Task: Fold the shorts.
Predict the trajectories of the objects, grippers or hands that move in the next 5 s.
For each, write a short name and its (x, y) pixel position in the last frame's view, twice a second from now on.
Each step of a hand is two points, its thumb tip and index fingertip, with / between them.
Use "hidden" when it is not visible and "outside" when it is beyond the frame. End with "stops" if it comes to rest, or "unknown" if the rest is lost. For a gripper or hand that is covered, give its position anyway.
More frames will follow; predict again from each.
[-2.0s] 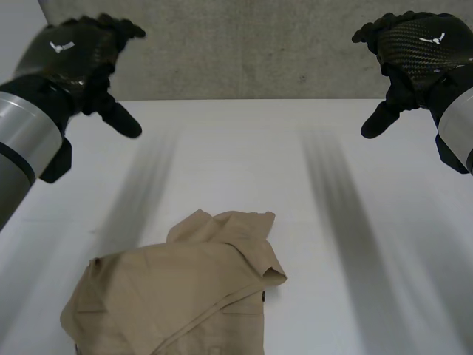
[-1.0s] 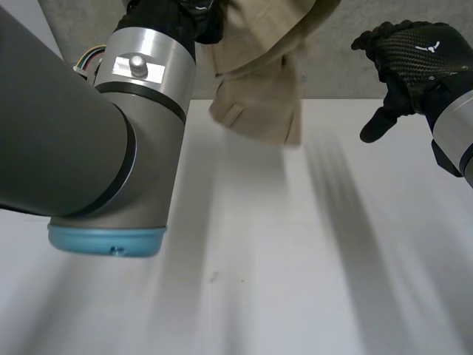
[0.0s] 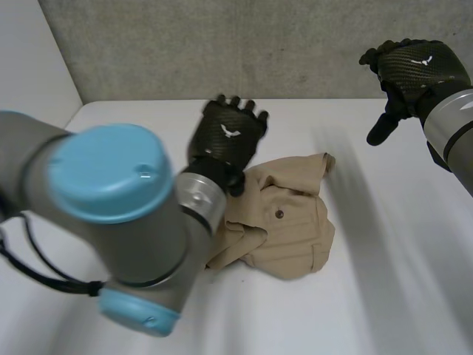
khaki shorts: (248, 216) (248, 216) (249, 211) (244, 195) (234, 184) (230, 187) (228, 197) (235, 204) (249, 206) (256, 205) (263, 201)
left robot hand: (237, 191)/(264, 121) (290, 195)/(316, 150) (285, 166)/(303, 138) (238, 114)/(246, 89) (192, 113)/(194, 85) (161, 178)/(157, 141) (157, 191)/(151, 138) (172, 182)/(169, 124) (188, 179)/(191, 127) (204, 187)/(211, 141) (210, 200)/(213, 157)
right robot hand: (372, 141)/(361, 62) (371, 152)/(360, 78) (376, 163)/(366, 93) (360, 196)/(357, 136) (317, 214)/(316, 171) (305, 171)/(297, 144) (288, 170)/(272, 142) (285, 180)/(265, 147) (294, 178)/(273, 147) (298, 172)/(275, 141) (301, 159)/(278, 129)

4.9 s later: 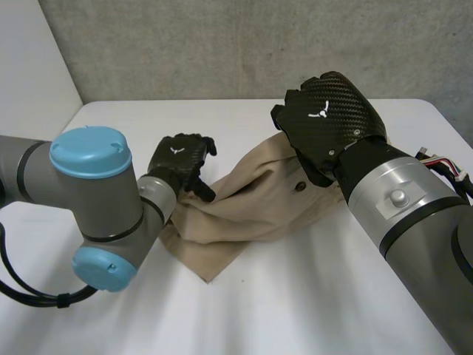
khaki shorts: (262, 200) (263, 202) (260, 191) (256, 213) (255, 121) (244, 153) (241, 197) (225, 133) (216, 74) (212, 20) (225, 128)
left robot hand: (211, 197)/(214, 154) (206, 212)/(210, 169) (199, 173)/(201, 148) (167, 183)/(167, 169) outside (140, 191)/(144, 174) (139, 196)/(141, 182) (86, 88)/(82, 73) outside outside (134, 232)/(136, 217)
right robot hand: (302, 159)/(279, 129) (299, 158)/(277, 129) (303, 145)/(280, 114) (315, 182)/(295, 160) outside (318, 207)/(305, 189) (338, 243)/(329, 209) (389, 120)/(382, 83) outside outside (327, 208)/(314, 190)

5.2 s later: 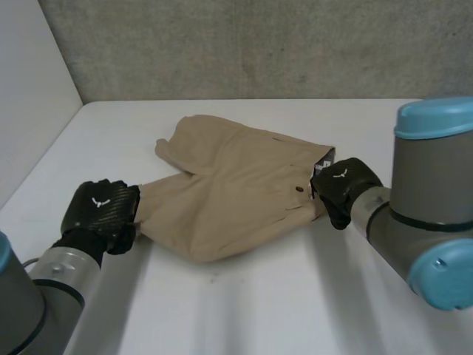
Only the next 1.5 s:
khaki shorts: (233, 188) (243, 227) (259, 230) (275, 209)
left robot hand: (134, 232)/(136, 217) (128, 225)/(133, 210) (170, 191)/(177, 176) (220, 152)/(227, 141)
right robot hand: (327, 208)/(314, 190) (362, 251)/(347, 235) (374, 241)/(362, 226) (371, 200)/(364, 185)

